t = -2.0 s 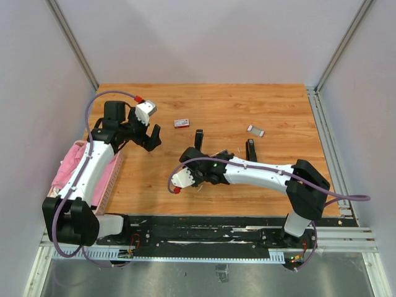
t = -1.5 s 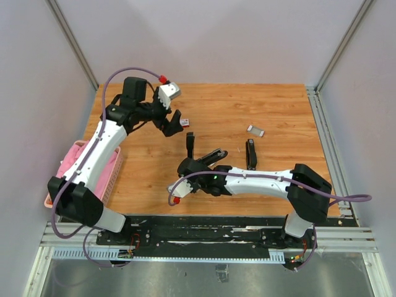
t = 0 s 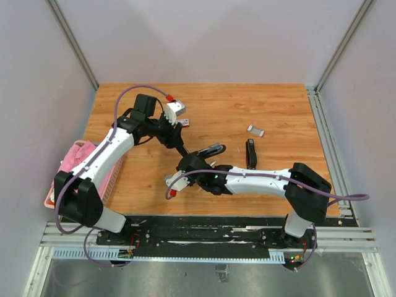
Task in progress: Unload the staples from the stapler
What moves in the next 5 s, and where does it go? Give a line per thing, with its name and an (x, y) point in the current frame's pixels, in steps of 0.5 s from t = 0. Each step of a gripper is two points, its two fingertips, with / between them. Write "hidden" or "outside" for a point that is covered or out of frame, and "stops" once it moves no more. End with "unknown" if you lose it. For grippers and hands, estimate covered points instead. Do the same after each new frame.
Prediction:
black stapler with silver magazine: (199, 150) (201, 145) (203, 142) (202, 141) (200, 142) (199, 144) (197, 147) (197, 148) (198, 148) (195, 142) (194, 127)
robot's left gripper: (176, 136)/(183, 143) (164, 138)/(174, 147) (165, 140)/(175, 150) (169, 142)/(177, 153) (176, 129)/(185, 140) (187, 135)/(196, 147) (185, 134)/(194, 147) (189, 143)/(194, 151) (193, 148)/(195, 151) (191, 142)/(193, 145) (191, 126)/(194, 128)
robot's right gripper: (197, 159)/(193, 153) (205, 149)/(203, 143) (207, 146)/(206, 140) (207, 142)/(206, 135) (204, 140)/(204, 134) (204, 143)/(203, 136) (202, 145)/(201, 139) (202, 147)/(201, 140) (203, 147)/(202, 140) (201, 146)/(200, 136) (224, 129)/(227, 117)

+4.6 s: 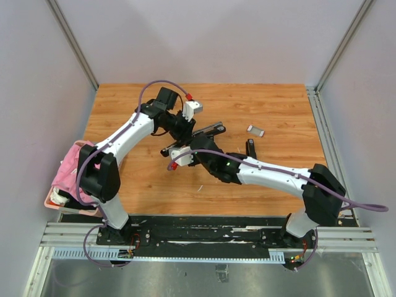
black stapler with silver magazine: (194, 139) (194, 122) (192, 111) (194, 111) (195, 111) stops
robot's left gripper: (190, 139)/(193, 142) (191, 122)/(194, 124) (190, 110)/(194, 112) (197, 109)/(201, 109) (194, 108)/(198, 108) (195, 112)/(199, 112) (196, 112)/(200, 112) (195, 112)/(201, 112) (192, 112)/(206, 112) (184, 93)/(204, 94) (148, 118)/(169, 129)
robot's right gripper: (203, 144)/(202, 133) (234, 124)/(239, 112) (246, 129)/(252, 118) (253, 131)/(259, 120) (256, 130)/(262, 120) (255, 131)/(262, 121) (255, 131)/(262, 121) (255, 131)/(262, 120) (255, 131)/(262, 120) (250, 138)/(259, 126) (248, 143)/(260, 133)

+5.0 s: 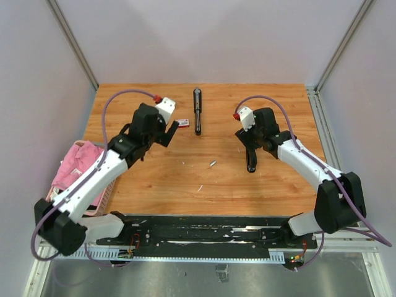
black stapler: (251, 155) (251, 155) (251, 155) (250, 155) (248, 155) (248, 155) (249, 155) (248, 156) (245, 155) (229, 153) (218, 162)
robot's left gripper: (147, 120)/(168, 131) (139, 152)/(157, 168) (142, 157)/(159, 173) (141, 157)/(158, 173) stops
robot's right gripper: (248, 144)/(259, 133) (247, 148)/(260, 140) (245, 156)/(255, 150) (247, 154)/(253, 150) (240, 150)/(246, 144) (243, 148)/(252, 140) (245, 150)/(254, 143) (244, 153)/(250, 148) (241, 151)/(245, 148) (225, 151)/(227, 148) (215, 162)/(217, 158)

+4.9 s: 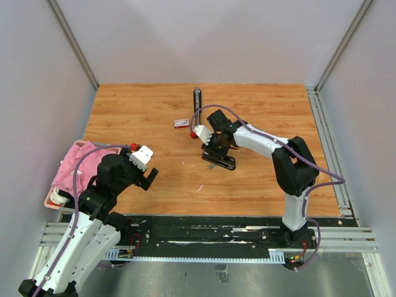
black stapler: (218, 160) (215, 173) (214, 177) (214, 173) stops
small silver staple strip: (212, 166) (208, 177) (207, 184) stops
robot's left gripper: (138, 157)/(156, 172) (138, 157)/(156, 172) (138, 157)/(156, 172) (138, 157)/(156, 172) (139, 157)/(156, 173) (154, 141)/(167, 159) (198, 137)/(203, 158) (218, 156)/(219, 177) (224, 157)/(224, 176) (225, 165)/(225, 177) (226, 169)/(226, 175)
robot's right gripper: (215, 160)/(217, 156) (212, 173)/(213, 169) (211, 178)/(211, 173) (212, 176)/(212, 172) (211, 169)/(212, 161) (238, 149)/(245, 136) (250, 147)/(259, 137) (256, 143)/(266, 133) (259, 141)/(270, 133) stops

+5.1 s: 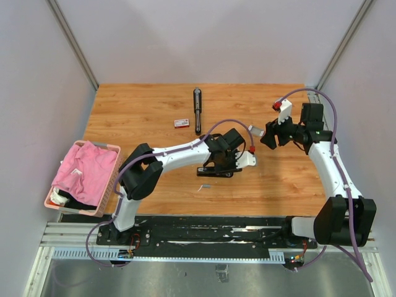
black stapler: (215, 172) (218, 157) (217, 157) (217, 157) (218, 158) (219, 159) (219, 159) (220, 158) (223, 156) (225, 155) (222, 157)
robot's left gripper: (226, 168)/(226, 174) (228, 150)/(229, 157) (224, 150)/(225, 156) (223, 150)/(225, 156) (223, 149)/(225, 155) (223, 151)/(225, 157) (225, 152)/(227, 158) (225, 150)/(227, 157) (216, 147)/(218, 153) (202, 149)/(204, 155) (204, 149)/(206, 155)
robot's right gripper: (261, 140)/(272, 132) (250, 144)/(258, 140) (243, 139)/(246, 140) (237, 144)/(239, 145) (231, 151)/(233, 152) (227, 153)/(229, 154) (225, 155)/(225, 155) (227, 154)/(227, 154) (231, 152)/(231, 152) (234, 151)/(234, 152) (228, 154)/(228, 155)

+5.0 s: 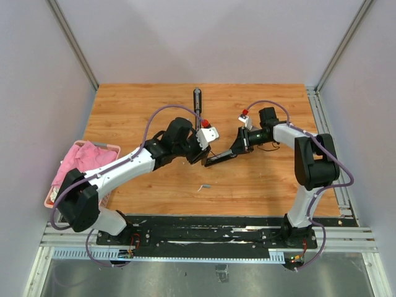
robot's left gripper: (204, 149)/(207, 155) (212, 151)/(215, 157) (219, 152)/(222, 158) (219, 151)/(222, 157) (221, 149)/(224, 155) (217, 147)/(221, 152) (219, 150)/(222, 155) (220, 151)/(223, 156) stops

